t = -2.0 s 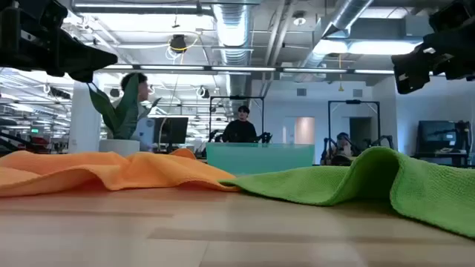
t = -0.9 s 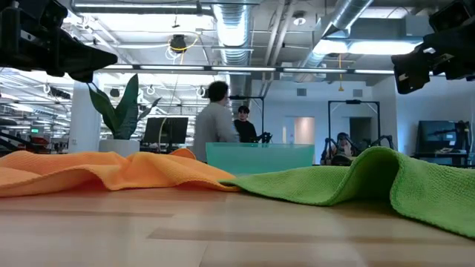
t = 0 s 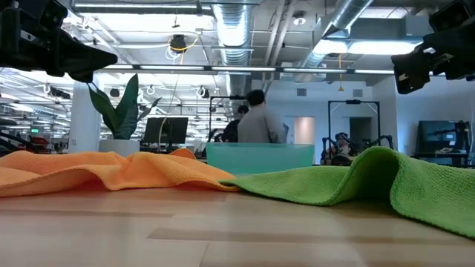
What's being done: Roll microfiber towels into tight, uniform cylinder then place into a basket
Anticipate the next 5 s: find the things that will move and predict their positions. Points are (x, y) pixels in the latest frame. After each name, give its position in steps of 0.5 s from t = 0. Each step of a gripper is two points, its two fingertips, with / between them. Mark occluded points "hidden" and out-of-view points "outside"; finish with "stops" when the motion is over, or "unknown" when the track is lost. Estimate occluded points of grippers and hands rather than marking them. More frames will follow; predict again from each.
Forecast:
left gripper: (117, 60)/(115, 57) (117, 60)/(115, 57) (117, 60)/(115, 57) (117, 60)/(115, 57) (117, 60)/(115, 57) (112, 58)/(106, 51) (118, 54)/(110, 46) (127, 50)/(117, 41) (137, 47)/(125, 36) (116, 80)/(125, 33) outside

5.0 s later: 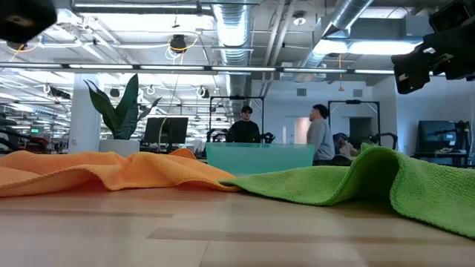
right gripper: (392, 58)/(395, 61) (392, 58)/(395, 61) (392, 58)/(395, 61) (392, 58)/(395, 61) (392, 58)/(395, 61) (391, 58)/(394, 61) (399, 41)/(392, 51) (419, 1)/(388, 30) (412, 0)/(387, 10) outside (323, 63)/(320, 93)

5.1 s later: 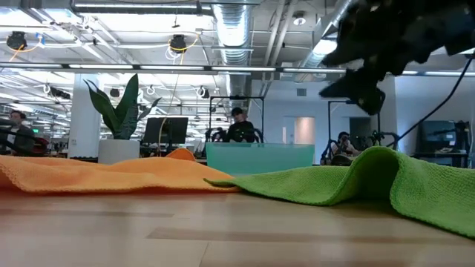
orange microfiber towel: (95, 174) (95, 174) (96, 174) (95, 169) (95, 168) (95, 168) (95, 168) (95, 168) (95, 168) (96, 166) (105, 155)
green microfiber towel: (377, 185) (378, 187) (381, 190) (401, 192) (407, 192) stops
right gripper: (323, 63)/(320, 93) (329, 130)/(331, 149) (347, 175)/(344, 171) (366, 176)/(352, 170) (360, 156)/(341, 138) (321, 92)/(317, 78) (278, 86)/(274, 76) (257, 140)/(247, 125) (249, 186)/(238, 169) (252, 185)/(247, 180) (269, 160)/(265, 156)

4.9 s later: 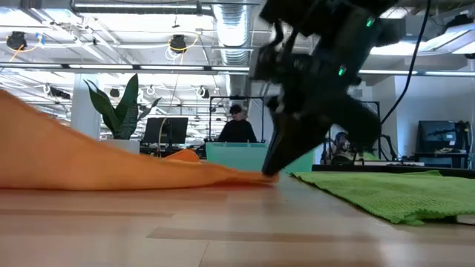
orange microfiber towel: (100, 160) (122, 133) (114, 146) (108, 156) (108, 157) (108, 157) (108, 151) (119, 130) (134, 106) (156, 106) (179, 106)
left gripper: outside (27, 35)/(30, 31) outside outside outside outside outside outside (36, 36)/(39, 33) (69, 34)/(72, 31) (101, 33)/(104, 30)
right gripper: (268, 175)/(263, 171) (274, 101)/(270, 97) (282, 140)/(277, 136) (291, 174)/(283, 167) (300, 185)/(286, 174) (296, 193)/(285, 182) (292, 193)/(287, 186) (286, 131)/(282, 126) (278, 54)/(275, 50) (275, 50)/(273, 46) (272, 45)/(270, 42)

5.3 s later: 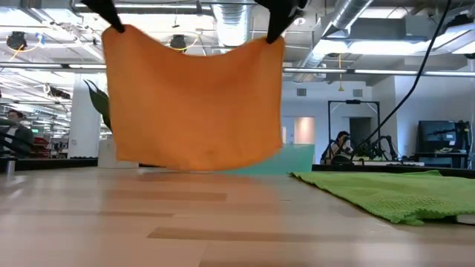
orange microfiber towel: (193, 106) (186, 111) (180, 115) (174, 128) (170, 163) (172, 157) (171, 162) (169, 165) (168, 171) (168, 177) (168, 177)
left gripper: (121, 32)/(124, 29) outside outside outside outside (41, 102)/(44, 99) (59, 117)/(62, 114) (60, 123)/(64, 121) (59, 125)/(63, 122) (56, 125)/(60, 122) (70, 133)/(77, 128)
right gripper: (270, 42)/(268, 39) (302, 38)/(298, 35) (334, 34)/(329, 30) (360, 54)/(354, 49) (357, 148)/(351, 143) (328, 140)/(324, 136) (316, 150)/(312, 147) (306, 152)/(302, 149) (301, 151)/(297, 148) (297, 151)/(293, 148) (295, 151)/(291, 148)

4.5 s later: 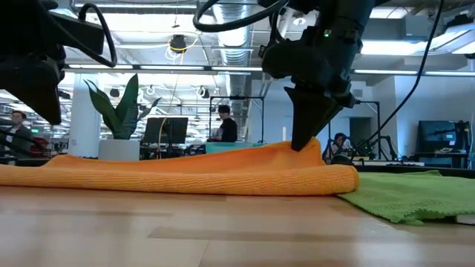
orange microfiber towel: (168, 177) (168, 177) (168, 179) (169, 180) (167, 179) (158, 177) (159, 182) (160, 186) (65, 185) stops
left gripper: (56, 125)/(60, 122) (70, 133)/(77, 128) (98, 147)/(103, 143) (118, 162)/(122, 158) (113, 170)/(119, 167) (124, 152)/(131, 148) (118, 171)/(135, 165) (111, 191)/(140, 182) (20, 113)/(25, 109) (69, 139)/(81, 132) (96, 155)/(106, 148)
right gripper: (297, 151)/(293, 148) (295, 151)/(291, 148) (306, 122)/(301, 119) (312, 98)/(307, 94) (302, 92)/(297, 88) (298, 83)/(293, 79) (295, 80)/(289, 76) (292, 77)/(286, 72) stops

